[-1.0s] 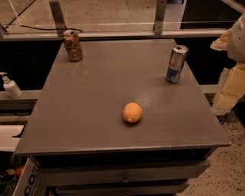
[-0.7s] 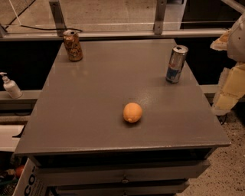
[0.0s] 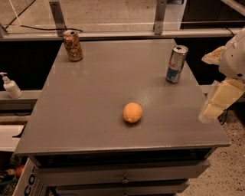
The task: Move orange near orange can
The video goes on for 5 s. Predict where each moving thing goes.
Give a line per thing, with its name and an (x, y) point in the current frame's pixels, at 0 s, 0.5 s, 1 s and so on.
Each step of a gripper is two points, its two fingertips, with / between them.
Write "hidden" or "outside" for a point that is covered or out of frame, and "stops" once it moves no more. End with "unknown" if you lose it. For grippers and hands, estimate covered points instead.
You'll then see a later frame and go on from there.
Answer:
orange fruit: (132, 113) (132, 113) (132, 113) (132, 113) (132, 113) (132, 113) (132, 113) (132, 113) (132, 113) (132, 110) (132, 102)
robot gripper: (203, 119)/(203, 59) (186, 129)/(188, 74) (178, 130)/(181, 75) (173, 130)/(178, 74) (163, 132)/(169, 76) (152, 135)/(158, 79) (143, 140)/(150, 83) (138, 139)/(145, 87) (133, 133)/(140, 91) (130, 120)/(135, 98) (130, 110)/(134, 92)

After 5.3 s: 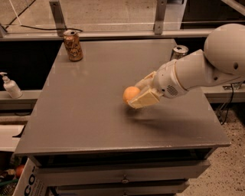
orange fruit: (132, 96) (131, 91) (124, 80) (117, 69) (110, 61) (102, 55) (95, 52) (89, 52) (87, 54) stops
robot gripper: (129, 103)/(133, 89) (127, 98)/(131, 84) (120, 86)/(125, 74) (113, 75)/(118, 65) (106, 67)/(110, 58) (98, 60)/(102, 51) (91, 57)/(96, 49) (85, 57)/(90, 49) (82, 59)/(87, 51) stops

